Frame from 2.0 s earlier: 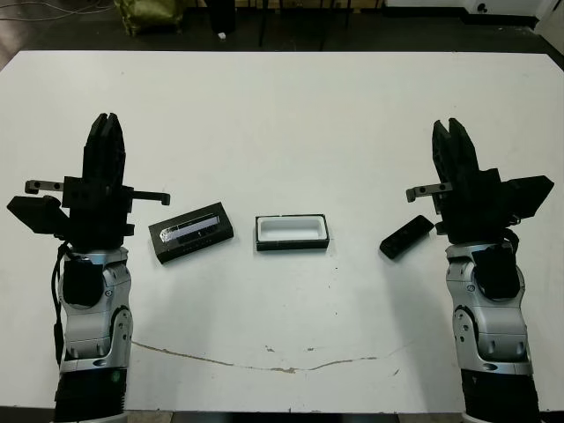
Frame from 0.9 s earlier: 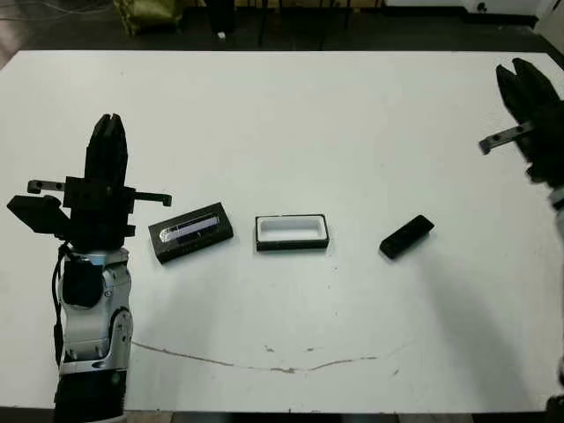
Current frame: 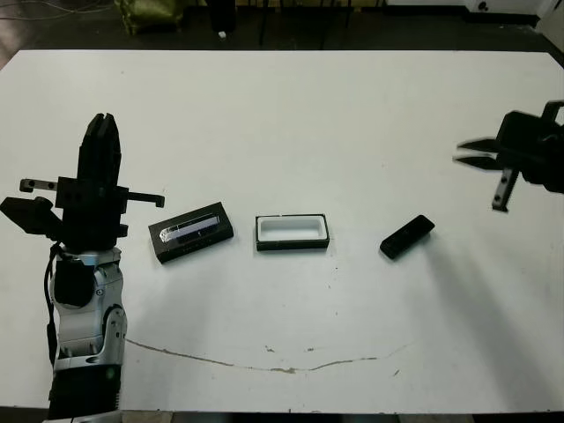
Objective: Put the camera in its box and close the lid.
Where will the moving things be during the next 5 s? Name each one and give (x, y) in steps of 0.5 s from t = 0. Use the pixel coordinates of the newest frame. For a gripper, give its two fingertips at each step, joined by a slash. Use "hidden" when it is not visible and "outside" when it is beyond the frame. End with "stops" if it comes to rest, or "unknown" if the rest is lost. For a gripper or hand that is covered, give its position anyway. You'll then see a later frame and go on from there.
small black camera: (407, 237) (407, 237) (407, 237) (407, 237) (406, 237) (402, 235) (398, 234) (391, 231) (379, 229) (365, 233) (362, 234)
right gripper: (453, 159)/(457, 146) (448, 209)/(448, 197) (437, 230)/(437, 219) (433, 250)/(433, 240) (431, 253)/(431, 244) (424, 241)/(424, 232) (417, 229)/(418, 220) (403, 217)/(405, 209) (380, 211)/(380, 203) (357, 216)/(356, 208) (372, 199)/(373, 190)

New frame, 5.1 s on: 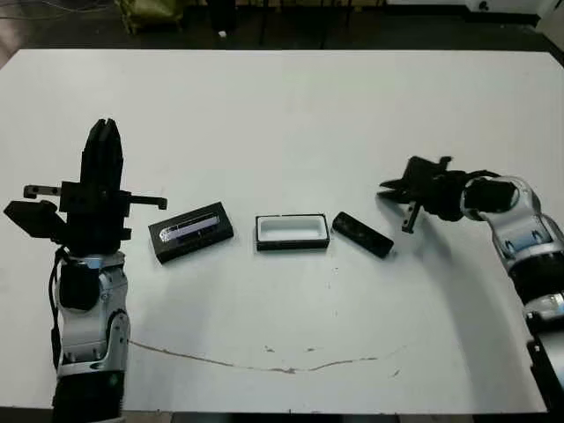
small black camera: (362, 234) (362, 234) (362, 234) (362, 234) (362, 234) (362, 234) (361, 234) (361, 222) (374, 178) (347, 164) (312, 190)
left gripper: (102, 119)/(110, 119) (104, 121)/(112, 121) (105, 121)/(113, 121) (105, 121)/(113, 121) (106, 122)/(114, 122) (106, 122)/(114, 122) (106, 123)/(114, 123) (105, 123)/(113, 123) (106, 125)/(114, 125) (108, 126)/(116, 126) (111, 126)/(119, 126)
right gripper: (376, 194)/(379, 185) (408, 130)/(418, 122) (391, 172)/(408, 146) (373, 214)/(399, 170) (360, 248)/(390, 194) (362, 250)/(381, 215) (363, 251)/(373, 231) (365, 239)/(373, 219) (377, 194)/(386, 175) (354, 180)/(359, 158) (322, 204)/(322, 181)

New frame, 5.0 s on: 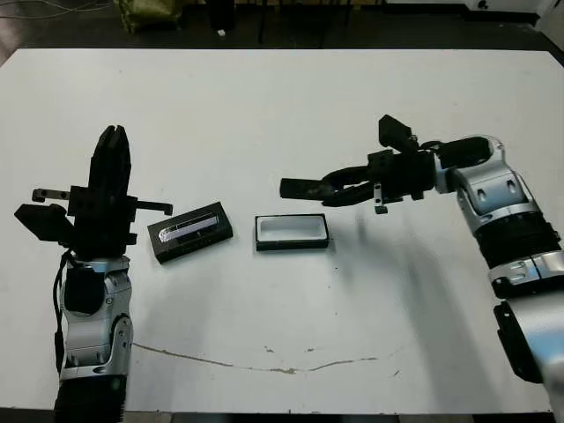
small black camera: (312, 190) (296, 201) (292, 210) (293, 217) (292, 223) (290, 226) stops
left gripper: (111, 126)/(119, 126) (111, 128)/(119, 128) (112, 129)/(120, 129) (116, 131)/(124, 131) (116, 133)/(124, 133) (116, 133)/(124, 133) (117, 134)/(124, 134) (117, 135)/(125, 135) (116, 136)/(124, 136) (105, 136)/(115, 140) (132, 145)/(143, 175)
right gripper: (322, 204)/(322, 181) (309, 215)/(306, 191) (306, 223)/(302, 199) (307, 228)/(302, 205) (306, 234)/(301, 211) (304, 237)/(298, 215) (298, 244)/(292, 211) (288, 257)/(279, 198) (290, 230)/(296, 163) (352, 177)/(374, 137) (390, 151)/(409, 134)

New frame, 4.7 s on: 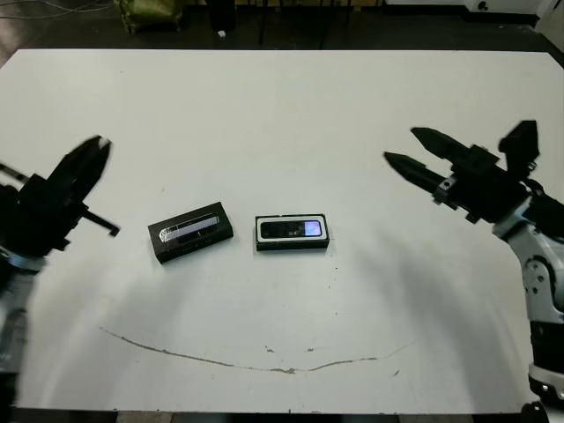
black printed box lid: (191, 233) (191, 233) (191, 233) (191, 233) (191, 233) (191, 233) (191, 233) (191, 233) (195, 229) (211, 213) (227, 197)
left gripper: (100, 136)/(110, 142) (154, 151)/(166, 197) (181, 172)/(188, 233) (188, 187)/(190, 247) (189, 198)/(192, 257) (185, 202)/(192, 259) (178, 202)/(190, 257) (176, 211)/(186, 263) (177, 215)/(184, 266) (189, 200)/(198, 247) (201, 184)/(211, 227)
right gripper: (383, 153)/(411, 129) (394, 150)/(408, 137) (395, 150)/(404, 142) (391, 151)/(400, 143) (390, 153)/(399, 145) (390, 154)/(398, 147) (389, 155)/(397, 147) (391, 154)/(400, 146) (391, 155)/(400, 147) (389, 156)/(398, 149) (388, 158)/(397, 150)

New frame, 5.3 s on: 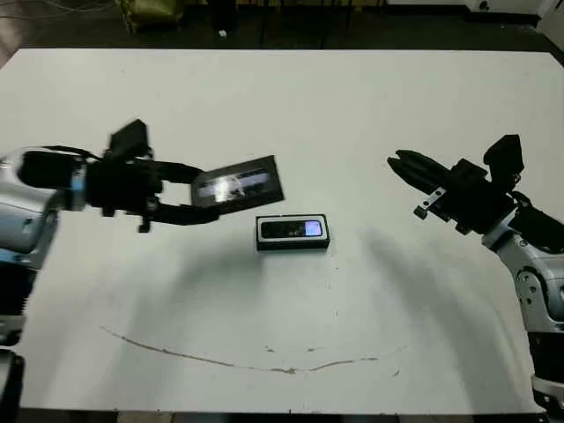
black printed box lid: (237, 187) (272, 204) (269, 214) (270, 216) (280, 215) (287, 216) (289, 216) (287, 214) (281, 212) (279, 207) (281, 200)
left gripper: (208, 175)/(219, 216) (244, 192)/(256, 232) (242, 204)/(255, 241) (245, 207)/(258, 242) (253, 206)/(265, 241) (261, 204)/(271, 239) (263, 204)/(273, 239) (261, 204)/(271, 239) (255, 204)/(265, 239) (253, 199)/(263, 234) (254, 193)/(263, 226)

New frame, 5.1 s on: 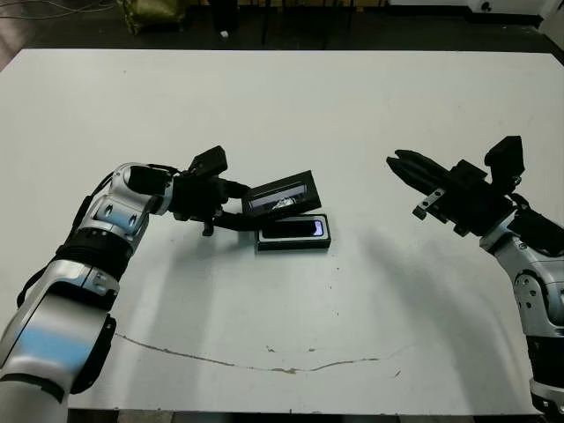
black printed box lid: (281, 198) (280, 215) (272, 226) (288, 223) (294, 228) stops
left gripper: (255, 191)/(263, 225) (256, 208)/(263, 239) (249, 217)/(255, 249) (264, 214)/(271, 248) (273, 213)/(281, 253) (279, 209)/(287, 256) (286, 203)/(292, 260) (288, 205)/(293, 265) (290, 208)/(298, 266) (290, 203)/(303, 260) (288, 195)/(303, 251)

